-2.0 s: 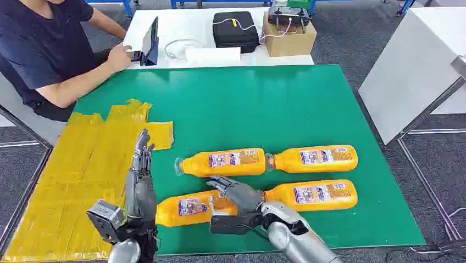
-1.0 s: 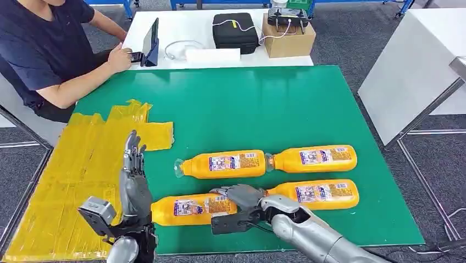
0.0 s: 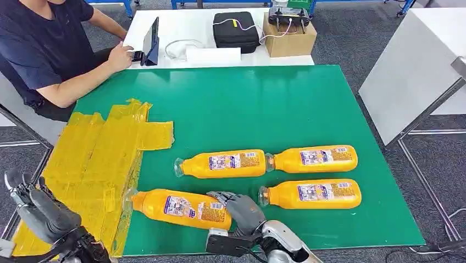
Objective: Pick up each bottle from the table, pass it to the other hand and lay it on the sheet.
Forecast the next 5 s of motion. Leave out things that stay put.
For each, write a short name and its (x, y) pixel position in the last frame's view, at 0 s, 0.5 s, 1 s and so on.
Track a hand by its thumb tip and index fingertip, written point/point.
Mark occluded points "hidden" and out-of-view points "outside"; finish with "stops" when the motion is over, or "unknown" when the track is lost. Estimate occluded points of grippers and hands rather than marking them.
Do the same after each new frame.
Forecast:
orange detergent bottle: (181, 209) (177, 199) (173, 189) (177, 174) (182, 162) (165, 177) (144, 193) (139, 199) (138, 204) (138, 210) (137, 210)
left robot hand: (29, 189)/(9, 173) (55, 185)/(31, 171) (81, 180)/(52, 170) (100, 187)/(77, 168) (114, 201)/(100, 167) (126, 212)/(111, 171) (141, 216)/(121, 181) (152, 215)/(135, 168) (157, 216)/(140, 175) (160, 216)/(144, 186) (168, 215)/(145, 185)
right robot hand: (214, 232)/(207, 193) (210, 228)/(208, 186) (207, 224)/(210, 179) (209, 215)/(218, 168) (213, 206)/(225, 158) (200, 216)/(206, 167) (185, 231)/(187, 183) (180, 236)/(179, 189) (178, 238)/(175, 193) (178, 240)/(174, 196) (181, 235)/(181, 187)

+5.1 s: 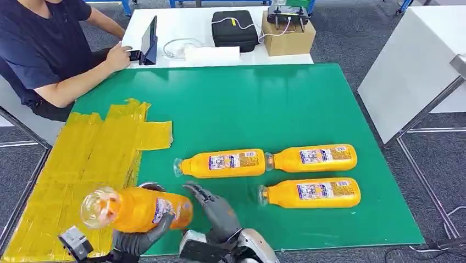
orange detergent bottle: (137, 209) (100, 187) (106, 190) (128, 192) (144, 175) (152, 170) (160, 176) (167, 185) (159, 179) (138, 165) (116, 150)
orange detergent bottle: (221, 164) (221, 164) (221, 164) (221, 164) (224, 161) (226, 164) (229, 167) (232, 164) (223, 161) (199, 161) (174, 161)
orange detergent bottle: (313, 159) (313, 159) (313, 159) (313, 159) (313, 159) (315, 160) (319, 161) (321, 160) stops
left robot hand: (170, 214)/(146, 185) (109, 203)/(113, 162) (116, 203)/(119, 167) (138, 207)/(142, 175) (149, 201)/(147, 166) (154, 201)/(151, 164) (152, 199)/(155, 160) (140, 192)/(150, 148) (135, 194)/(136, 147) (134, 202)/(128, 154) (134, 210)/(120, 161)
right robot hand: (182, 234)/(183, 185) (237, 177)/(243, 131) (237, 177)/(245, 130) (229, 175)/(233, 131) (225, 181)/(227, 138) (230, 183)/(230, 145) (236, 183)/(236, 150) (239, 181)/(242, 152) (231, 180)/(236, 149) (212, 185)/(215, 147) (193, 189)/(194, 145)
human hand on the left: (121, 43)/(132, 48) (122, 42)/(133, 47) (122, 43)/(133, 49) (123, 43)/(134, 47) (127, 45)/(137, 51) (127, 46)/(137, 52) (129, 53)/(137, 59) (135, 88)/(142, 95) (131, 122)/(142, 132) (121, 122)/(125, 133) (111, 123)/(109, 133)

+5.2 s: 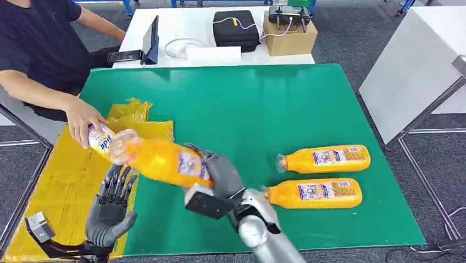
orange detergent bottle: (108, 144) (113, 85) (116, 49) stops
orange detergent bottle: (165, 161) (130, 192) (117, 204) (136, 188) (147, 184) (147, 192) (133, 214) (134, 214) (135, 214) (120, 207) (94, 195)
left robot hand: (134, 214)/(116, 164) (135, 225)/(122, 169) (138, 233)/(124, 176) (143, 236)/(122, 186) (145, 235)/(121, 189) (147, 232)/(122, 184) (153, 228)/(127, 171) (155, 229)/(127, 178) (156, 229)/(128, 185) (145, 222)/(124, 181) (124, 210)/(117, 170)
right robot hand: (186, 190)/(186, 145) (161, 217)/(154, 170) (150, 229)/(142, 182) (159, 220)/(157, 172) (165, 218)/(165, 171) (166, 223)/(164, 179) (160, 237)/(151, 196) (160, 237)/(152, 194) (160, 237)/(153, 192) (184, 225)/(181, 175) (224, 206)/(227, 148)
human hand on the left: (107, 123)/(102, 134) (113, 87)/(119, 91) (117, 61)/(129, 62) (118, 50)/(128, 53) (122, 43)/(132, 48) stops

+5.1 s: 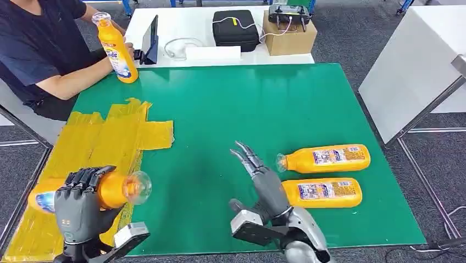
orange detergent bottle: (89, 193) (100, 192) (111, 192) (116, 191) (118, 190) (119, 189) (120, 188) (120, 187) (98, 180) (13, 158) (43, 70)
orange detergent bottle: (312, 194) (312, 194) (312, 194) (312, 194) (312, 194) (312, 194) (316, 199) (323, 206) (324, 208) (309, 197) (308, 201)
left robot hand: (120, 207)/(115, 168) (128, 207)/(125, 166) (137, 206)/(134, 165) (139, 206)/(137, 164) (137, 204)/(134, 164) (136, 203)/(132, 164) (138, 200)/(134, 160) (143, 195)/(138, 154) (147, 192)/(142, 150) (151, 191)/(146, 150) (152, 190)/(148, 149)
right robot hand: (232, 203)/(237, 142) (255, 210)/(255, 148) (277, 218)/(274, 154) (293, 219)/(290, 158) (304, 216)/(305, 160) (316, 213)/(320, 162) (331, 216)/(334, 173) (348, 225)/(347, 188) (353, 227)/(351, 194) (333, 214)/(336, 182) (330, 220)/(337, 183)
human hand on the left: (125, 42)/(133, 46) (124, 44)/(132, 48) (123, 45)/(130, 50) (104, 77)/(107, 81) (73, 128)/(69, 131) (43, 179)/(31, 181) (49, 191)/(33, 200) (80, 177)/(60, 198) (81, 160)/(62, 186) (7, 127)/(3, 149) outside

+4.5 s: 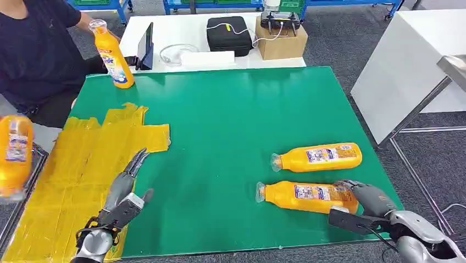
orange detergent bottle: (112, 55) (116, 54) (120, 53) (125, 51) stops
orange detergent bottle: (13, 158) (43, 70) (74, 63) (106, 56) stops
orange detergent bottle: (309, 197) (308, 201) (310, 205) (312, 209) (308, 207) (269, 202) (201, 185) (186, 174) (151, 198) (146, 202) (139, 206)
left robot hand: (151, 191)/(146, 150) (152, 190)/(148, 149) (156, 188)/(151, 147) (159, 186)/(155, 145) (151, 189)/(157, 153) (141, 196)/(150, 161) (145, 209)/(137, 163) (159, 217)/(135, 173) (156, 221)/(148, 161) (158, 221)/(147, 162) (166, 222)/(147, 166)
right robot hand: (333, 214)/(336, 182) (330, 220)/(337, 183) (333, 224)/(337, 189) (335, 228)/(338, 195) (331, 227)/(331, 195) (299, 224)/(294, 188) (240, 215)/(232, 170) (223, 208)/(220, 162) (192, 228)/(188, 183) (186, 230)/(182, 186) (178, 233)/(174, 190)
human hand on the left: (7, 127)/(3, 149) outside outside (84, 31)/(87, 36) (100, 49)/(108, 54) (110, 57)/(121, 62) (111, 54)/(122, 58) stops

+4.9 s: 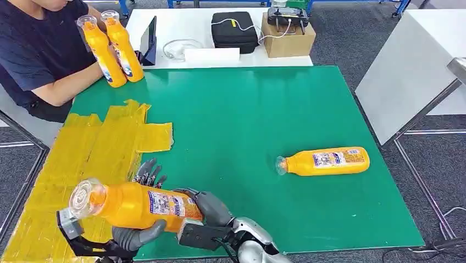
orange detergent bottle: (137, 206) (145, 203) (133, 195) (121, 187) (126, 192) (130, 162) (131, 152) (131, 149) (121, 133) (108, 114) (100, 103)
left robot hand: (163, 222)/(146, 163) (178, 221)/(151, 179) (157, 212)/(141, 173) (135, 203)/(130, 166) (136, 205)/(136, 172) (140, 194)/(139, 158) (145, 192)/(143, 154) (150, 193)/(147, 153) (156, 191)/(150, 150) (162, 189)/(154, 147) (166, 187)/(156, 145)
right robot hand: (178, 234)/(175, 190) (178, 230)/(172, 189) (212, 216)/(214, 167) (246, 203)/(255, 145) (289, 193)/(294, 138) (329, 190)/(328, 138) (346, 186)/(346, 137) (358, 180)/(362, 135) (354, 181)/(355, 139) (346, 183)/(342, 144) (341, 185)/(334, 147)
human hand on the left: (111, 54)/(122, 58) (111, 54)/(122, 58) (111, 54)/(122, 58) (111, 54)/(122, 58) (114, 53)/(125, 58) (116, 54)/(127, 58) (104, 67)/(113, 72) (88, 83)/(95, 90) (83, 91)/(92, 104) (81, 97)/(93, 118) (80, 100)/(93, 126)

